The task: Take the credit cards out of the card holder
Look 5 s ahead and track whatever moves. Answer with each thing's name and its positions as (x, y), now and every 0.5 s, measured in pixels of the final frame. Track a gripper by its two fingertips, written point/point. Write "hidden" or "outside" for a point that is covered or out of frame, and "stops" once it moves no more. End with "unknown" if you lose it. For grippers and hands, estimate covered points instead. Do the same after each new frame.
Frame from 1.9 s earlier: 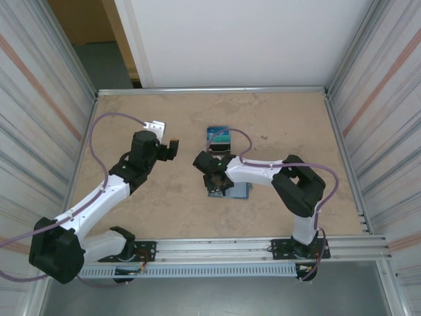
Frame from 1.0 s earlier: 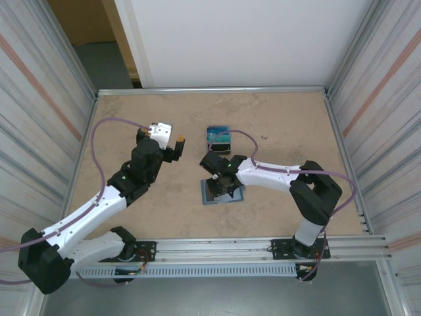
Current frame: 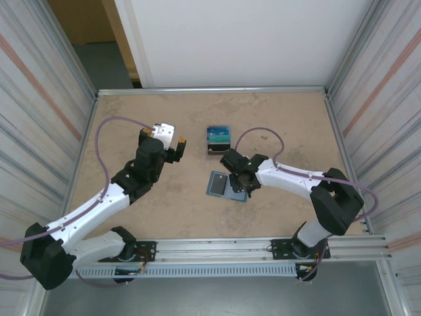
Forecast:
blue card holder: (228, 186) (228, 186) (228, 186) (226, 187) (219, 191) stops
black credit card: (218, 184) (218, 184) (218, 184) (216, 186) (208, 191) stops
robot's left gripper: (153, 130)/(179, 137) (156, 132)/(182, 139) (153, 133)/(178, 139) (154, 133)/(179, 139) (154, 135)/(179, 142) (174, 159)/(194, 172) (177, 183)/(197, 194) (181, 188)/(200, 197) stops
robot's right gripper: (238, 185)/(244, 185) (248, 180)/(255, 180) (218, 179)/(229, 179) (213, 183)/(224, 182) (205, 190)/(214, 188) (214, 185)/(220, 185) (214, 185)/(218, 186) (213, 188)/(217, 188) (212, 189)/(216, 189) stops

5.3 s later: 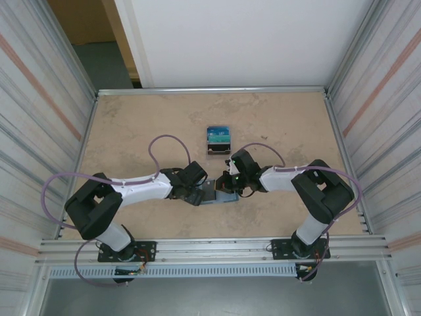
black credit card: (209, 191) (210, 191) (211, 191) (211, 191) (211, 190) (211, 190) (211, 190) (213, 189) (214, 188) (218, 187) (226, 179)
robot's left gripper: (181, 188)/(199, 196) (181, 187)/(199, 196) (186, 177)/(206, 188) (187, 179)/(206, 190) (187, 180)/(206, 190) (187, 180)/(206, 191) (186, 180)/(206, 191) (186, 178)/(205, 190) (187, 178)/(205, 190) (187, 177)/(205, 189) (184, 169)/(204, 181)
robot's right gripper: (215, 187)/(215, 187) (217, 187)/(217, 187) (217, 187)/(217, 187) (218, 187)/(219, 188) (217, 186)/(218, 186) (216, 185)/(217, 186) (218, 186)/(218, 186) (224, 185)/(224, 185) (216, 185)/(219, 186) (219, 186)/(219, 186) (228, 179)/(228, 179)

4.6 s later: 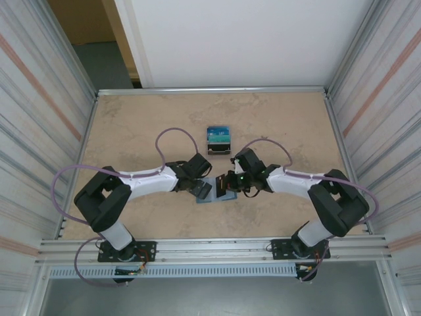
black credit card: (221, 186) (228, 178) (222, 173) (220, 174) (218, 176) (214, 169) (210, 159) (210, 154) (213, 157) (217, 160) (220, 165)
robot's left gripper: (186, 177)/(205, 189) (184, 165)/(204, 177) (201, 155)/(211, 171) (214, 171)/(215, 177) (216, 177)/(216, 177) (212, 170)/(212, 171) (207, 162)/(207, 162) (208, 156)/(208, 156) (209, 159)/(210, 160) (199, 144)/(208, 157) (206, 144)/(211, 160)
robot's right gripper: (222, 185)/(222, 185) (228, 178)/(229, 178) (224, 173)/(224, 173) (220, 178)/(220, 178) (222, 176)/(224, 173) (227, 164)/(238, 155) (232, 156)/(244, 152) (218, 159)/(224, 155) (215, 157)/(215, 157) (221, 161)/(221, 161) (223, 165)/(223, 165)

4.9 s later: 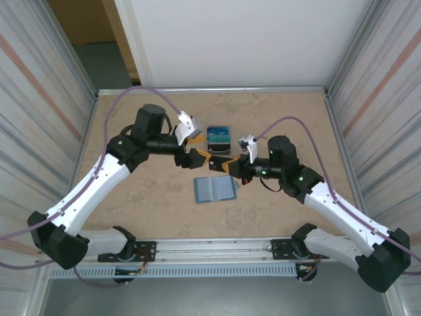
black credit card: (220, 164) (219, 168) (218, 159) (220, 147) (223, 145) (220, 146) stops
robot's left gripper: (204, 141)/(210, 157) (217, 161)/(217, 168) (216, 159)/(216, 160) (218, 146)/(218, 146) (223, 142)/(223, 143) (220, 142)/(220, 143) (219, 141)/(219, 144) (217, 138)/(218, 142) (183, 125)/(198, 144) (131, 145)/(155, 150) (127, 148)/(151, 150)
robot's right gripper: (223, 164)/(223, 164) (220, 167)/(220, 167) (220, 170)/(229, 160) (245, 153)/(266, 148) (255, 152)/(279, 152) (258, 151)/(281, 152) (258, 151)/(281, 153) (258, 151)/(282, 153) (269, 152)/(294, 155) (285, 150)/(309, 156) (288, 150)/(311, 156)

